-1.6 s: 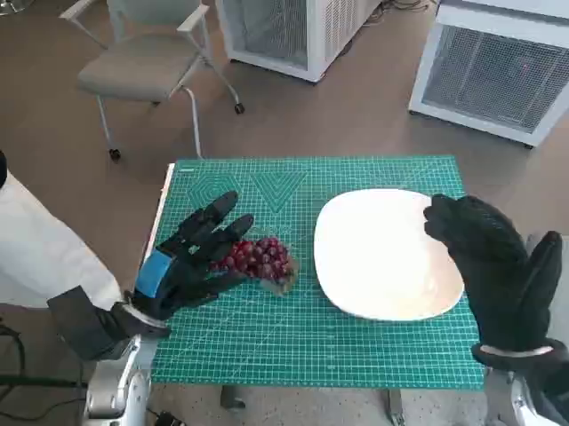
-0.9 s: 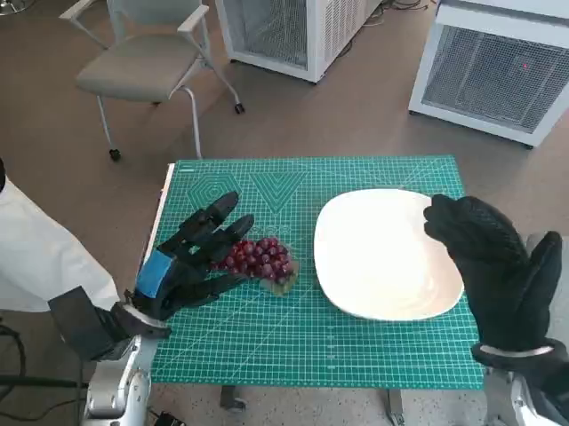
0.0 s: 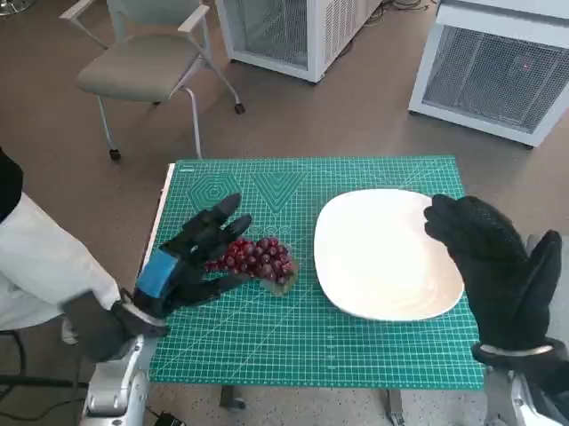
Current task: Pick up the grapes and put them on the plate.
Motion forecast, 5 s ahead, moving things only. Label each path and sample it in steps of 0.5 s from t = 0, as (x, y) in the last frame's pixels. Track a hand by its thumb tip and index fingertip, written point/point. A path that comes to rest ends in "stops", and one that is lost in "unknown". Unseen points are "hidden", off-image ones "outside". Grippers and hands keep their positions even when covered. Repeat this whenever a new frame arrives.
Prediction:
left black-gloved robot hand: (247, 278)/(249, 218) (259, 283)/(270, 217) (270, 288)/(292, 217) (269, 284)/(286, 219) (267, 282)/(278, 223) (266, 279)/(276, 226) (269, 278)/(282, 230) (269, 277)/(284, 229) (269, 276)/(285, 230) (266, 275)/(284, 238) (263, 273)/(283, 247)

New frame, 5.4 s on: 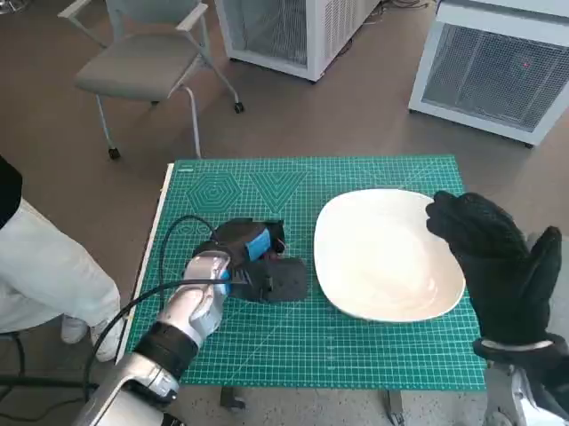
bunch of red grapes: (247, 257) (252, 245) (260, 225) (270, 202) (281, 197) (349, 195) (388, 200) (394, 210) (389, 214) (389, 233) (398, 240)
left black-gloved robot hand: (261, 270)/(281, 246) (266, 258)/(284, 233) (275, 240)/(297, 211) (284, 220)/(313, 185) (295, 215)/(323, 179) (360, 214)/(388, 175) (397, 215)/(432, 180) (405, 225)/(440, 194) (399, 230)/(430, 203) (394, 240)/(434, 185) (384, 229)/(424, 166)
right black-gloved robot hand: (553, 230)/(465, 196) (553, 229)/(465, 196) (554, 229)/(465, 196) (555, 229)/(466, 195) (557, 231)/(467, 196) (562, 234)/(470, 199) (567, 243)/(477, 207) (567, 256)/(490, 210) (567, 256)/(502, 209) stops

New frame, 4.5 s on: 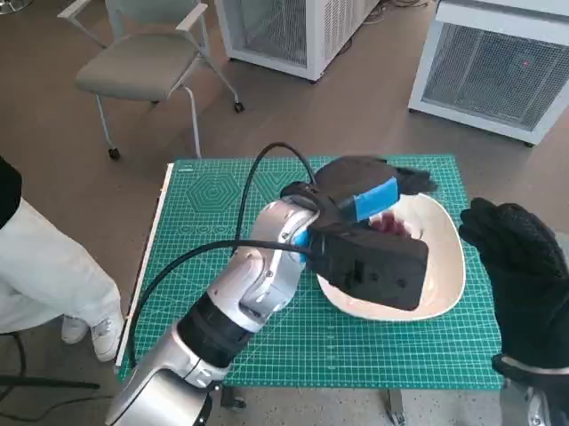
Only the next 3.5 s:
bunch of red grapes: (389, 233) (398, 240) (406, 248) (412, 250) stops
left black-gloved robot hand: (394, 240)/(434, 185) (384, 229)/(424, 166) (373, 219)/(414, 146) (319, 230)/(338, 150) (274, 237)/(279, 178) (255, 240)/(257, 186) (253, 247)/(255, 192) (254, 255)/(256, 198)
right black-gloved robot hand: (567, 256)/(503, 208) (567, 256)/(503, 207) (567, 256)/(502, 207) (567, 253)/(495, 207) (567, 244)/(486, 205) (567, 241)/(481, 205) (567, 240)/(478, 205) (565, 240)/(476, 204)

